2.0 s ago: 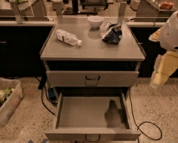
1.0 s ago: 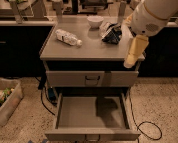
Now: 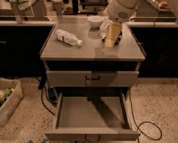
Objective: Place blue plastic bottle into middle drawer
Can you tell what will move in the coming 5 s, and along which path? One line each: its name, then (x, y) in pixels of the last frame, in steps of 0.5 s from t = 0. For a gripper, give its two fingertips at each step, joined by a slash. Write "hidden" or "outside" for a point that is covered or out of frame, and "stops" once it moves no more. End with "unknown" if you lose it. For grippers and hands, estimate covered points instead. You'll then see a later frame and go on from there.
clear plastic bottle with blue-white label: (68, 38) (68, 38) (68, 38) (68, 38) (68, 38) (68, 38) (68, 38) (67, 40) (64, 40) (63, 37) (61, 32)
robot gripper with yellow fingers: (108, 49)/(104, 12) (95, 45)/(92, 13) (87, 40)/(85, 12) (83, 43)/(81, 16) (78, 46)/(76, 20) (74, 49)/(73, 24) (71, 52)/(70, 28) (70, 50)/(69, 33) (68, 47)/(68, 35) (68, 44)/(67, 32) (68, 39)/(65, 27)

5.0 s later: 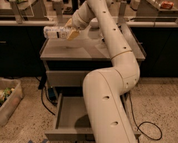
clear plastic bottle with blue-white label: (61, 32) (73, 21) (80, 16) (84, 22) (83, 26) (76, 18) (82, 24) (105, 61) (111, 76) (112, 81) (111, 90)
robot gripper with yellow fingers: (68, 39)/(65, 27) (81, 30)/(76, 14) (90, 28)/(84, 7) (94, 34)/(88, 13) (93, 37)/(87, 16) (88, 33)/(82, 7) (92, 40)/(90, 13) (112, 72)/(111, 52) (118, 85)/(117, 68) (118, 91)/(117, 74) (116, 100)/(116, 83)

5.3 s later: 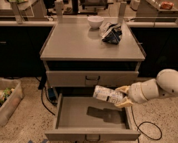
clear plastic bottle with blue-white label: (111, 96) (108, 97) (102, 97) (95, 99) (93, 101) (94, 102) (95, 102) (94, 106) (94, 108) (95, 109) (99, 108)
robot gripper with yellow fingers: (115, 106)/(115, 90) (112, 107)/(112, 91) (106, 107)/(105, 91) (100, 107)/(98, 92) (98, 109)/(97, 95) (99, 110)/(98, 96) (99, 111)/(99, 97) (98, 114)/(99, 101) (98, 116)/(99, 103) (99, 116)/(100, 104) (102, 116)/(104, 104)

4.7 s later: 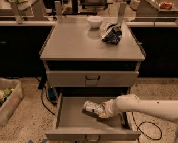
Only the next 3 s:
clear plastic bottle with blue-white label: (96, 108) (100, 108) (101, 108) (101, 109) (101, 110) stops
robot gripper with yellow fingers: (100, 116)/(102, 104) (103, 116)/(105, 104) (104, 116)/(107, 104) (105, 117)/(107, 105) (105, 117)/(108, 105) (105, 118)/(108, 105) (105, 119)/(108, 105)

